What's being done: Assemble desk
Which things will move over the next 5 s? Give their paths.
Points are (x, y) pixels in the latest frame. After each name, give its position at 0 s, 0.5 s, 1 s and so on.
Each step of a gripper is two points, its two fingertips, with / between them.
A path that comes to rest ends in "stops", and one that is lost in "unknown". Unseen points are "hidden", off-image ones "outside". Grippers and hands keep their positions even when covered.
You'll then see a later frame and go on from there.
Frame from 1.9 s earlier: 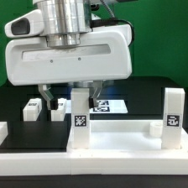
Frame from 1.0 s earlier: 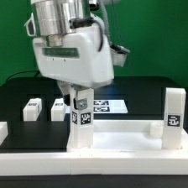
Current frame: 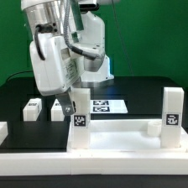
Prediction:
white square tabletop: (126, 139) (126, 139) (126, 139) (126, 139) (126, 139) (126, 139) (126, 139) (125, 140) (125, 140) (123, 139) (118, 135)
white tagged desk leg: (80, 119) (80, 119) (80, 119) (80, 119) (80, 119) (80, 119) (80, 119) (78, 119) (79, 119) (83, 119) (92, 118)
white tagged desk leg: (172, 118) (172, 118) (172, 118) (172, 118) (172, 118) (172, 118) (172, 118) (171, 119) (172, 119) (169, 116) (162, 109)
gripper: (77, 103)/(71, 111) (88, 72)/(84, 77) (95, 72)/(91, 77) (122, 74)/(124, 80) (122, 80)/(124, 86) (117, 114)/(120, 121) (127, 122)/(131, 133) (128, 127)/(129, 128) (128, 127)/(129, 128) (128, 127)/(128, 128) (101, 121)/(103, 121)

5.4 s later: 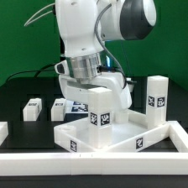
white square tabletop: (113, 133) (122, 131) (137, 129) (116, 128) (104, 128) (105, 128) (107, 129) (122, 135) (125, 137) (119, 134) (121, 136)
white tagged desk leg: (100, 118) (145, 116) (165, 111) (158, 102) (144, 99) (138, 96) (138, 96) (155, 100) (158, 103) (155, 99) (158, 101)
white tagged desk leg: (157, 103) (152, 96) (145, 93) (105, 92) hidden hidden (66, 97) (80, 101) (84, 103) (78, 98) (81, 100)
gripper: (97, 121)/(99, 121) (96, 126)/(99, 126) (95, 128)/(98, 128) (80, 133)/(82, 132) (76, 135)/(78, 134) (104, 138)/(103, 137) (97, 140)/(96, 139) (110, 144)/(110, 143) (114, 148)/(114, 147) (106, 144)/(106, 142) (110, 149)/(110, 148)

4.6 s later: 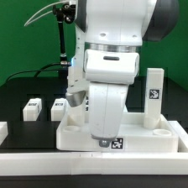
white square tabletop: (117, 133) (122, 136) (123, 139) stops
white tagged desk leg: (154, 98) (159, 102) (157, 105) stops
white tagged desk leg: (76, 96) (82, 101) (81, 105) stops
gripper: (104, 144)/(104, 143) (110, 149)/(110, 148) (109, 150)/(110, 147) (108, 157)/(110, 141) (107, 158)/(109, 141) (85, 123)/(92, 109) (80, 123)/(95, 111) (27, 96)/(56, 88) (15, 91)/(52, 88) (3, 90)/(37, 86) (10, 90)/(42, 88)

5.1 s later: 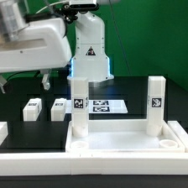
white tagged desk leg: (156, 105) (156, 105) (156, 105) (156, 105) (156, 105) (160, 106) stops
gripper: (10, 92)/(40, 89) (18, 93)/(43, 91) (29, 97)/(52, 96) (35, 100)/(57, 98) (40, 105)/(62, 105) (42, 105)/(65, 105) (42, 104)/(64, 104) (42, 108)/(65, 107) (43, 108)/(65, 107) (49, 106)/(59, 106) (54, 106)/(54, 106)

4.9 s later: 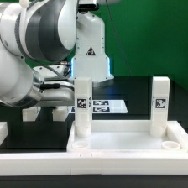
white tagged desk leg: (62, 110) (62, 110) (62, 110) (62, 110) (62, 110) (61, 110) (60, 110) (56, 97) (76, 63) (90, 55) (97, 58)
gripper: (54, 106)/(54, 106) (53, 103)/(53, 103) (48, 106)/(64, 106) (45, 108)/(67, 108) (45, 109)/(67, 109) (48, 109)/(63, 109) (51, 109)/(60, 109) (46, 94)/(56, 93) (65, 60)/(76, 59) (81, 53)/(93, 51) (87, 46)/(101, 44)

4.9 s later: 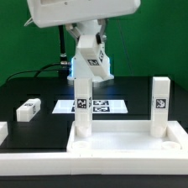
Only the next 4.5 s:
white tagged desk leg: (94, 57) (107, 62) (120, 67) (157, 77) (164, 81) (175, 86) (180, 96) (176, 109) (176, 114) (176, 117)
gripper: (84, 44)/(98, 42) (101, 43)/(116, 41) (111, 48)/(126, 46) (153, 58)/(170, 57) (153, 60)/(170, 59) (174, 65)/outside (171, 69)/outside (169, 86)/(186, 86) (169, 93)/(186, 92) (169, 94)/(186, 93)

